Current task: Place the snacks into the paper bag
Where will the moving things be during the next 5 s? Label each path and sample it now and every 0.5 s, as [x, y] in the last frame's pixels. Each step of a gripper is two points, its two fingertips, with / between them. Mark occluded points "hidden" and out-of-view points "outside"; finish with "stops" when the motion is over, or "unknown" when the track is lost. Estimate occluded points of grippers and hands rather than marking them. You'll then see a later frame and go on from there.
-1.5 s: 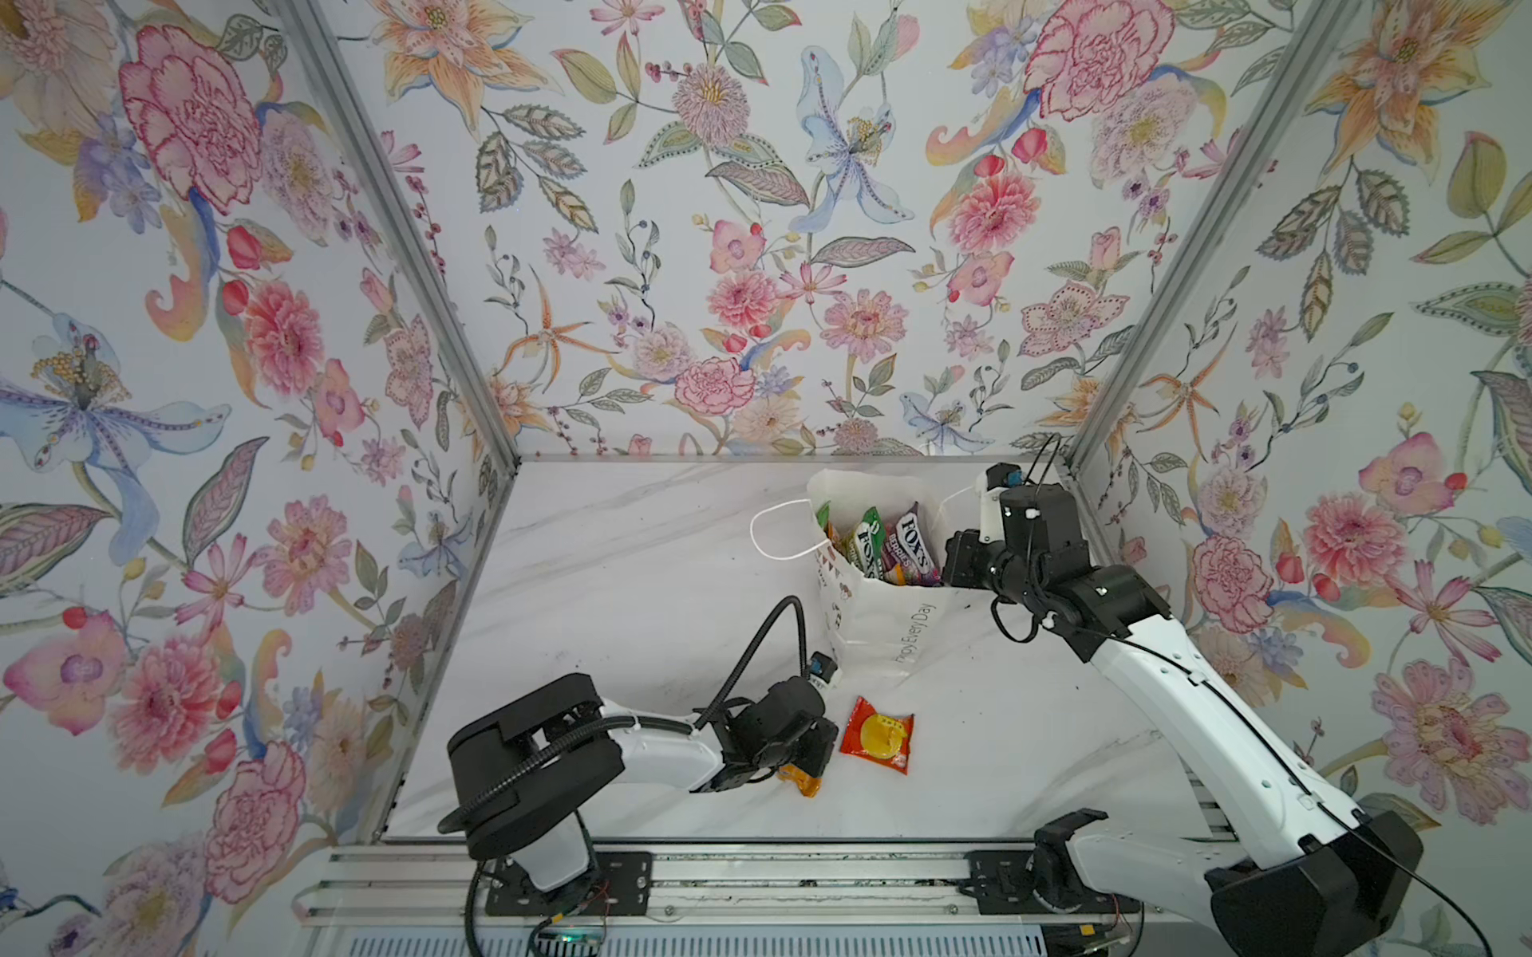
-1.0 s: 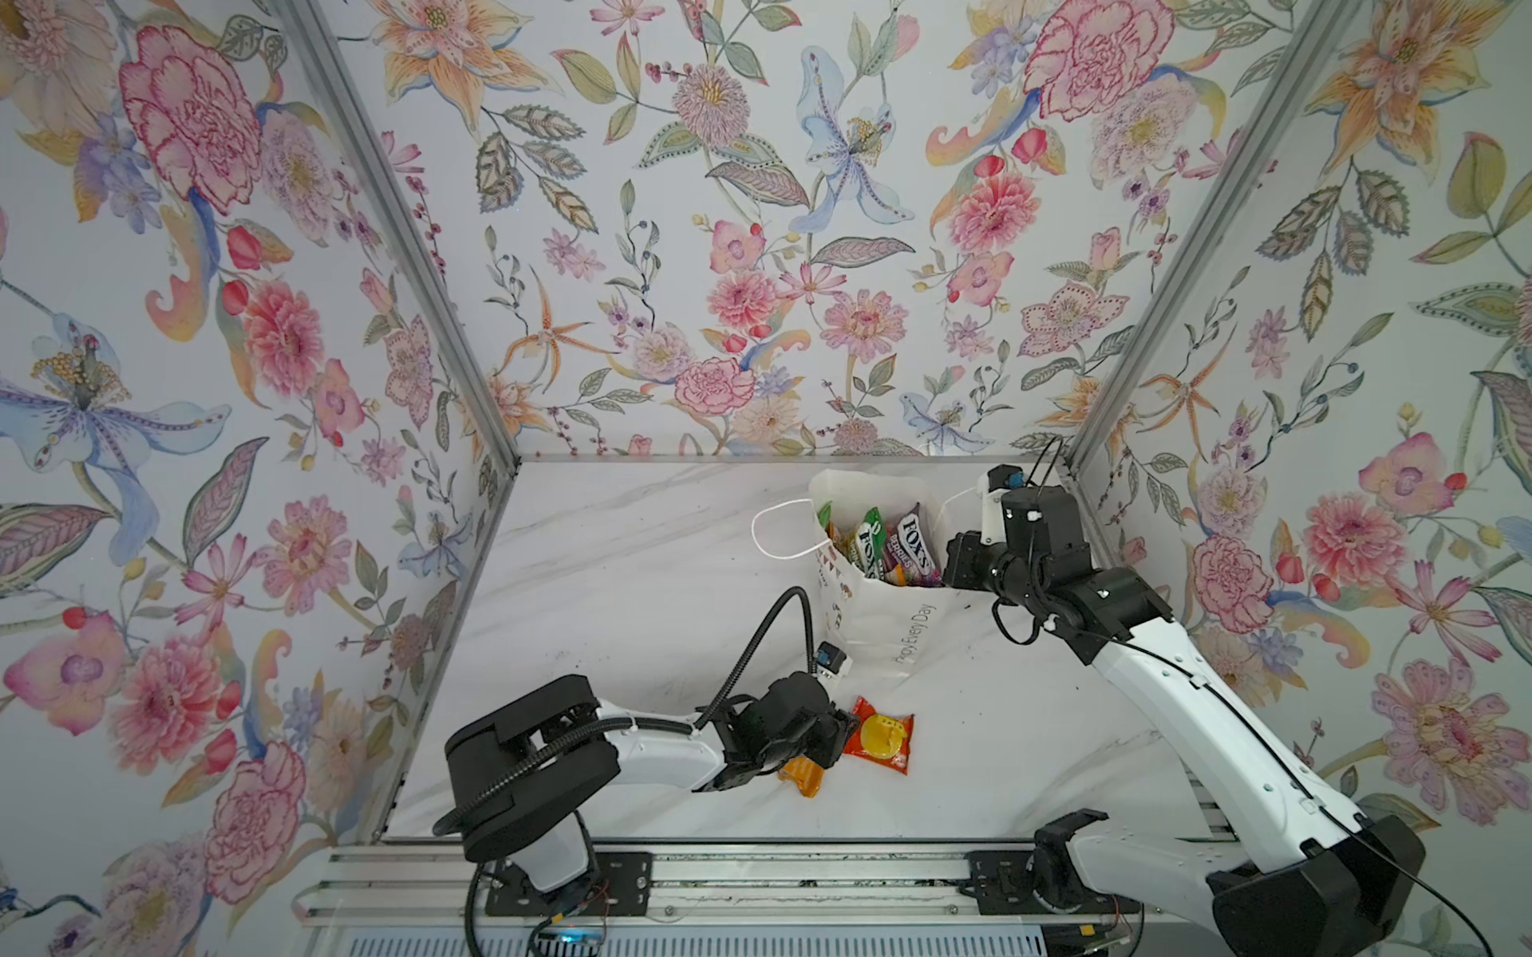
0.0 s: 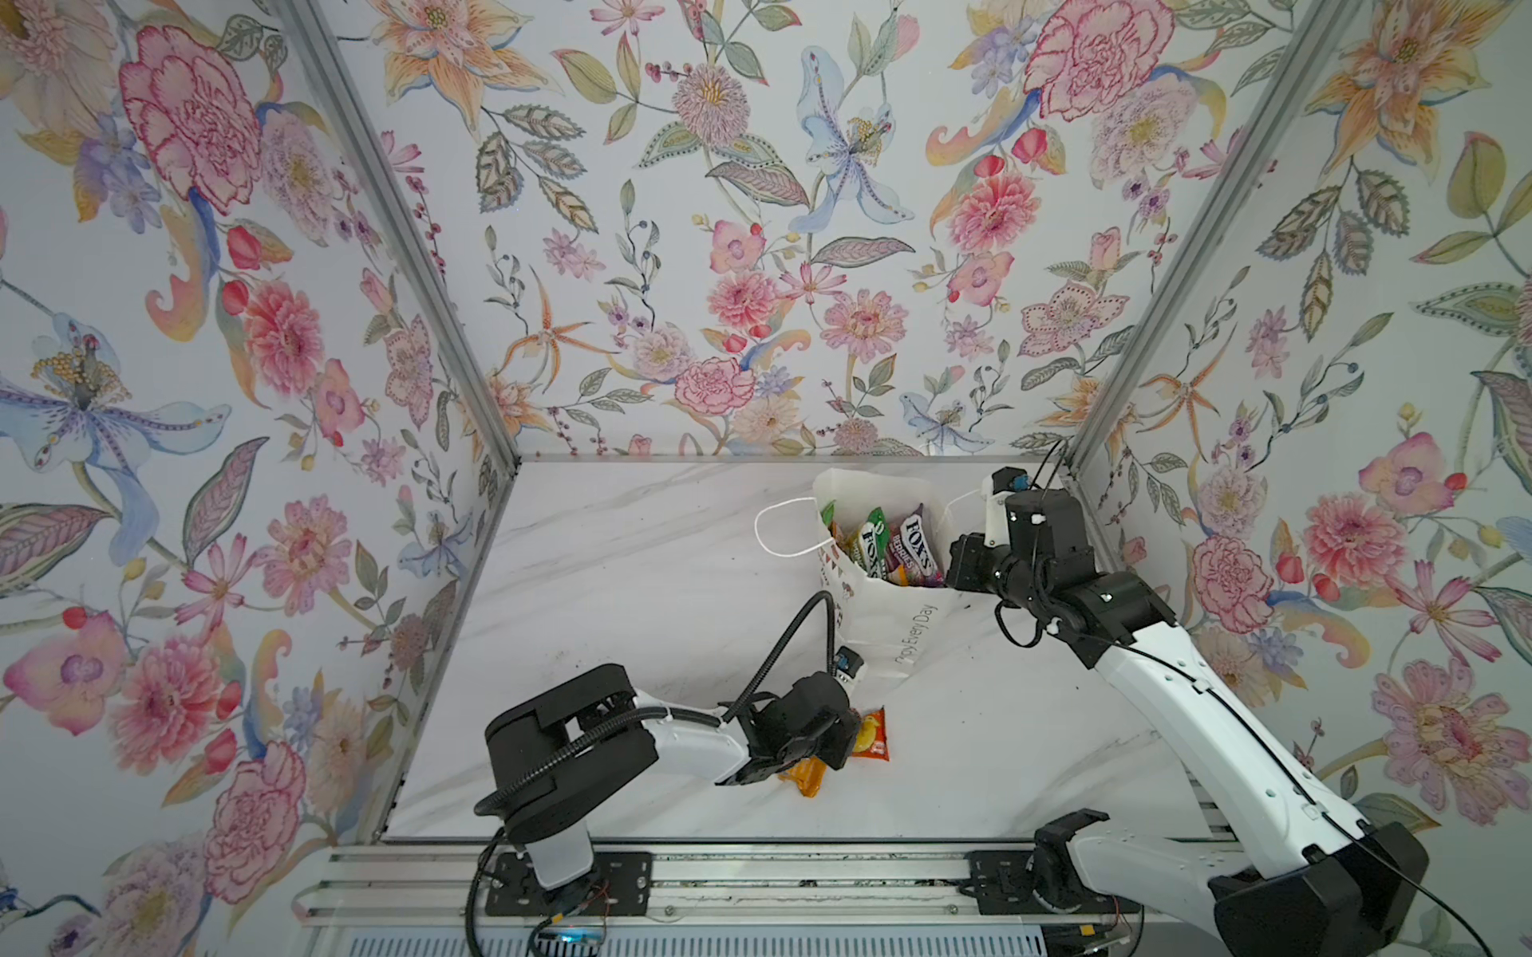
red and yellow snack packet: [859, 732] [875, 654] [891, 577] [912, 523] [929, 493] [914, 523] [904, 548] stops
robot's left gripper: [853, 720]/[856, 722] [838, 687]/[840, 688] [849, 568]/[851, 569] [899, 498]/[902, 499] [915, 475]/[917, 476] [895, 474]/[924, 479] [864, 478]/[910, 487] [806, 503]/[863, 516] [746, 600]/[804, 626] [737, 720]/[786, 763] [737, 755]/[779, 808]

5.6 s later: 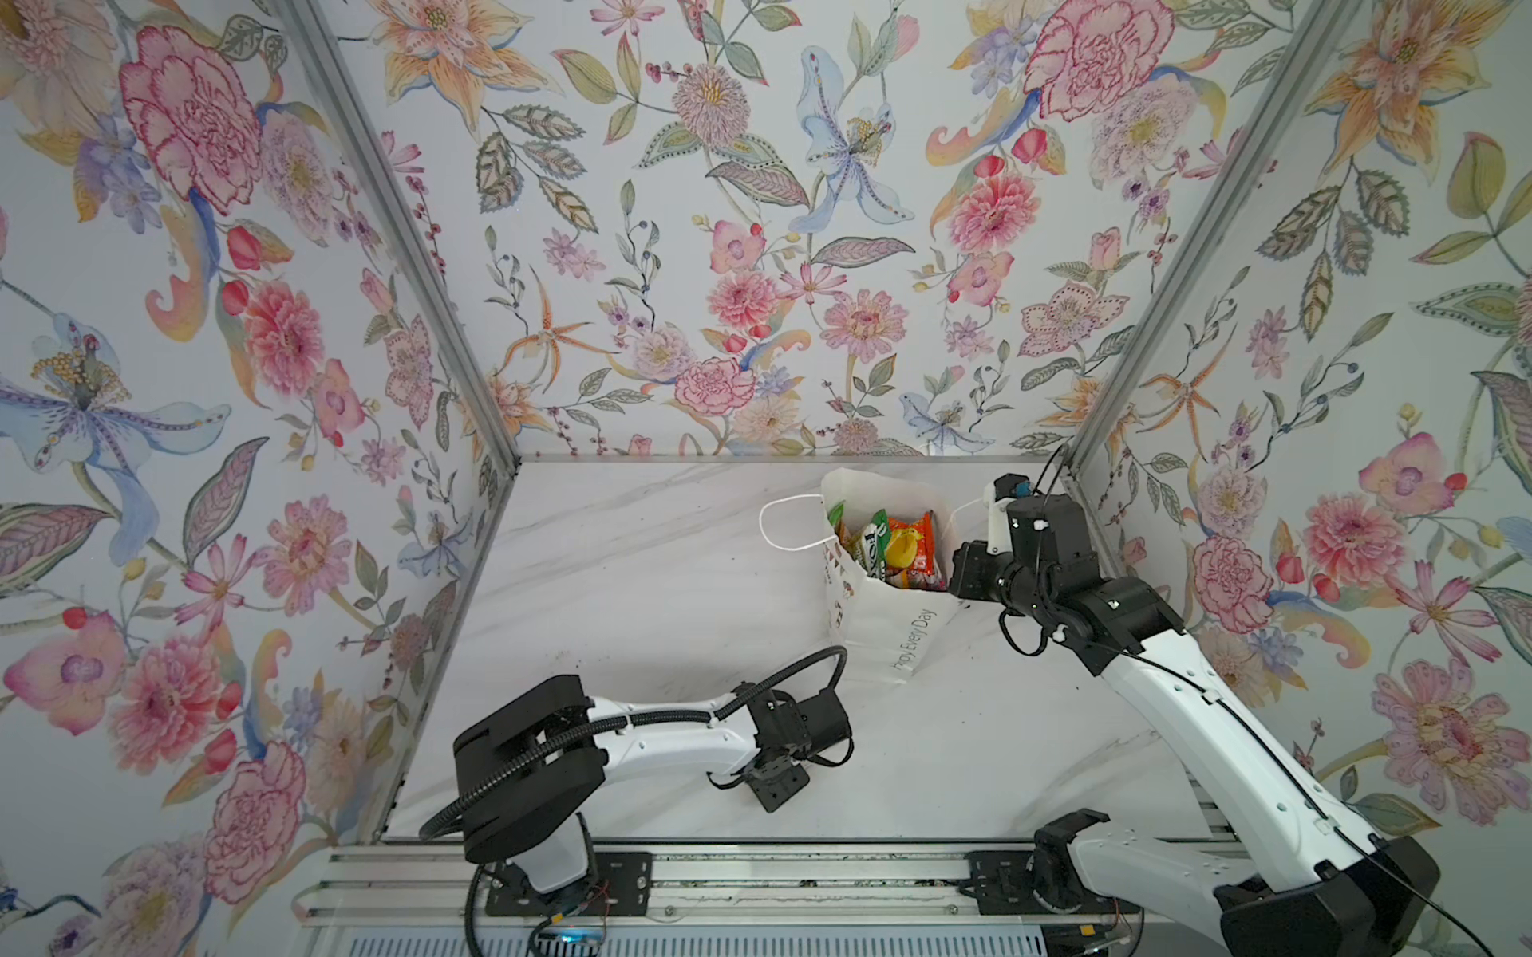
small orange snack cup: hidden hidden hidden [845, 577] [885, 492] hidden hidden hidden hidden hidden hidden
robot's left gripper: [759, 760]/[780, 791] [759, 768]/[772, 786] [778, 734]/[793, 752] [833, 579]/[855, 594] [863, 478]/[887, 487] [889, 470]/[912, 477] [890, 480]/[911, 488] [852, 468]/[906, 486] [817, 470]/[880, 495] [760, 499]/[829, 532] [794, 505]/[841, 512]

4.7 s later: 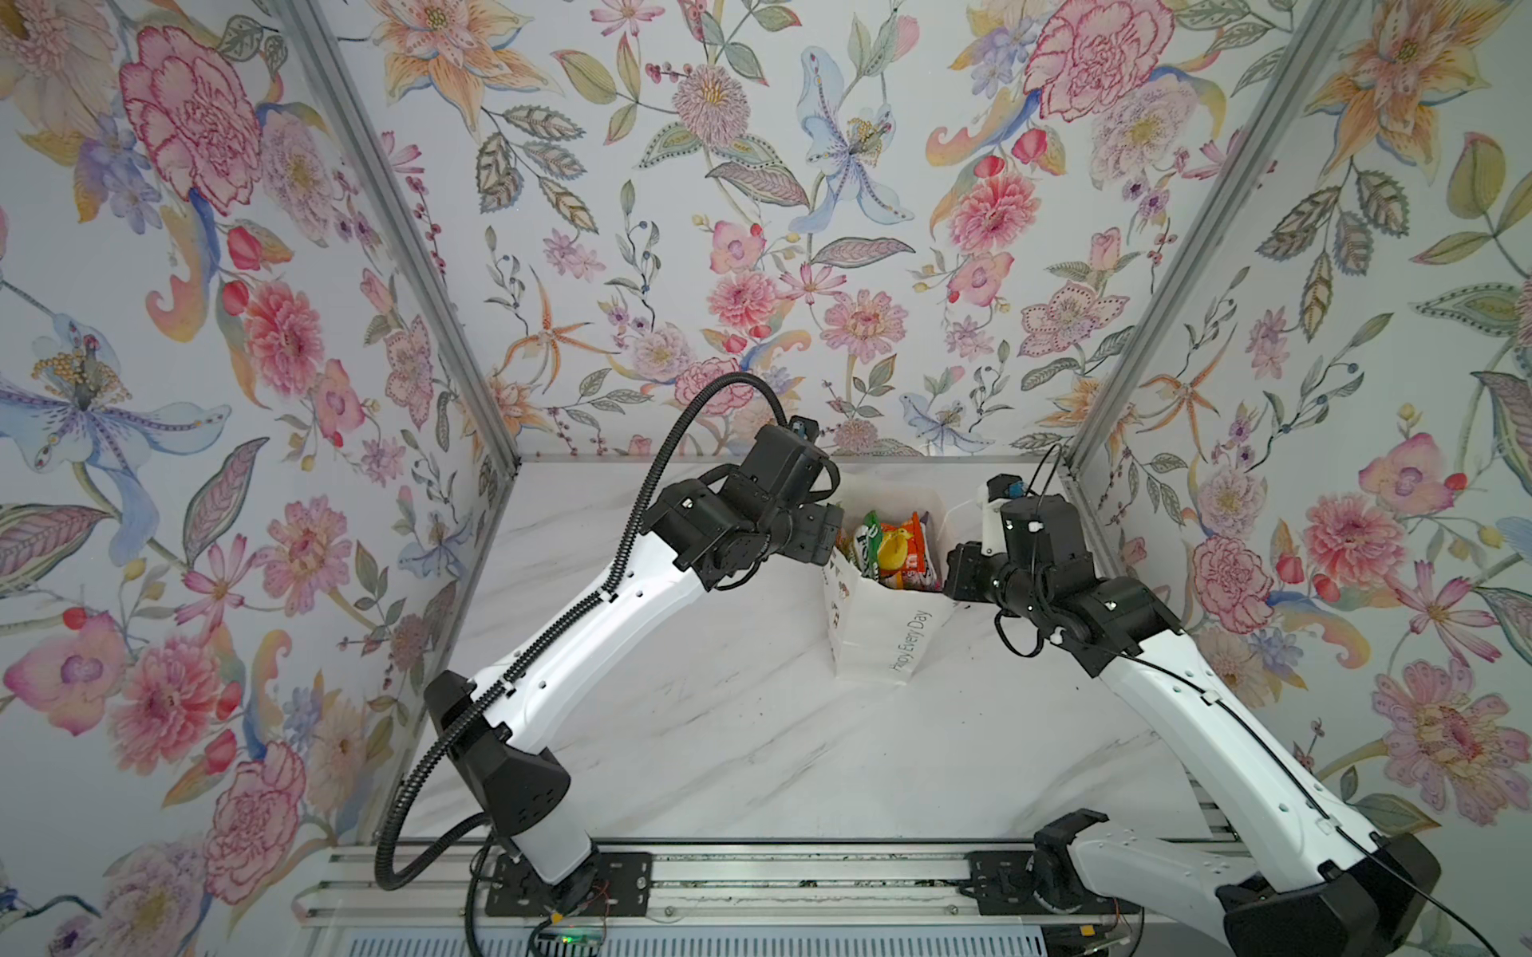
red and yellow snack packet: [903, 550] [900, 550] [859, 560] [817, 570] stops
white paper bag: [883, 574] [883, 574] [844, 580] [805, 585] stops
robot's left gripper: [766, 504]/[828, 523] [811, 514]/[845, 518] [829, 521]/[830, 521] [763, 531]/[764, 531] [758, 539]/[766, 540] [741, 531]/[776, 535] [701, 501]/[767, 511] [590, 506]/[672, 505] [529, 596]/[606, 575] [537, 628]/[605, 614] [547, 614]/[613, 611]
robot's right gripper: [949, 556]/[951, 557] [945, 557]/[947, 557] [921, 548]/[923, 549] [869, 544]/[871, 544] [845, 544]/[855, 544] [839, 531]/[881, 527] [851, 513]/[908, 506] [937, 511]/[1003, 505] [979, 568]/[1052, 571] [980, 610]/[1050, 612] [967, 610]/[1032, 609]

